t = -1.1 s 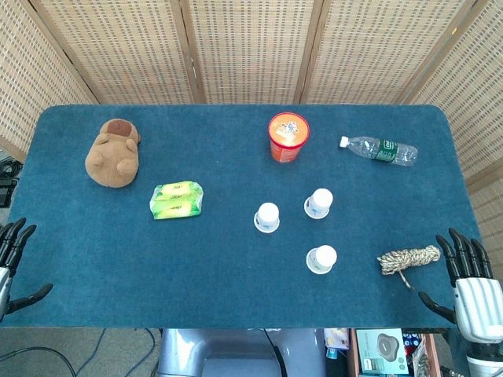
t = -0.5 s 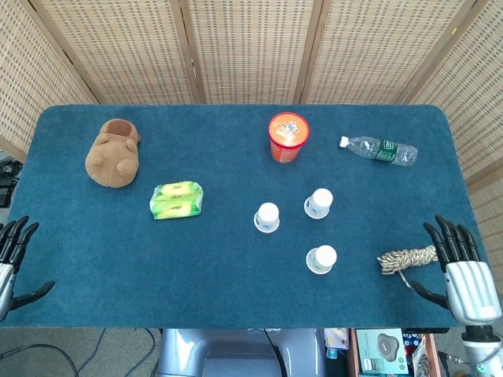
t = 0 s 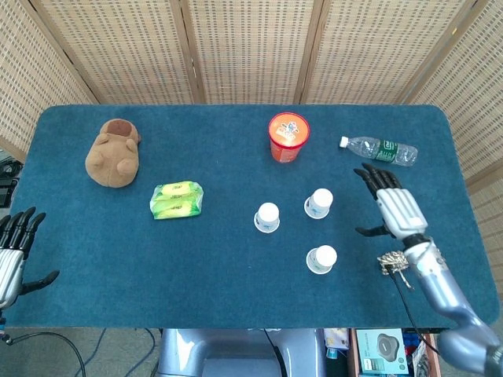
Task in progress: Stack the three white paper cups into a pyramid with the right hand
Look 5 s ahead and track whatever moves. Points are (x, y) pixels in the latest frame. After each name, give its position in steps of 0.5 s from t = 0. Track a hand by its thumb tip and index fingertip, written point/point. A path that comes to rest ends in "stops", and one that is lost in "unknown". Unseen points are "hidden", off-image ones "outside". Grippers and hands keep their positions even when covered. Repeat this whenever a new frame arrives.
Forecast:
white paper cup: (318, 203) (318, 203) (318, 206) (313, 205) (283, 234) (276, 251) (288, 256) (292, 260) stops
right robot hand: (356, 229)/(354, 170) (323, 218)/(316, 170) (321, 215)/(317, 191) (316, 216)/(313, 191) (290, 247)/(279, 220) (282, 263)/(265, 236) (293, 269)/(272, 240) (299, 273)/(275, 243) (298, 272)/(268, 235) (288, 254)/(260, 210) (277, 231)/(257, 188)

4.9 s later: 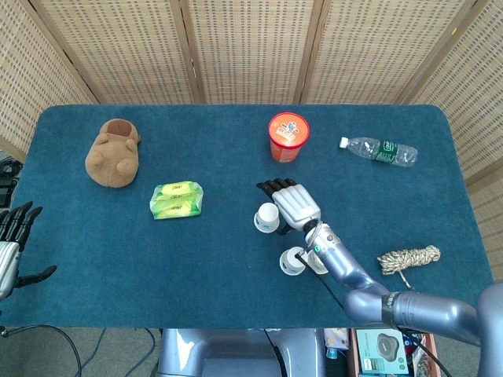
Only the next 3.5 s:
white paper cup: (266, 218) (266, 218) (266, 219) (299, 225) (322, 244) (315, 252) stops
left robot hand: (56, 267)/(42, 207) (56, 265)/(41, 205) (57, 265)/(42, 206) (51, 266)/(34, 207) (50, 271)/(33, 211) (49, 273)/(32, 211) stops
right robot hand: (278, 232)/(256, 185) (273, 230)/(259, 200) (268, 228)/(261, 203) (304, 240)/(298, 210) (327, 258)/(322, 229) (320, 266)/(314, 237) (320, 267)/(314, 239) (323, 270)/(309, 225)

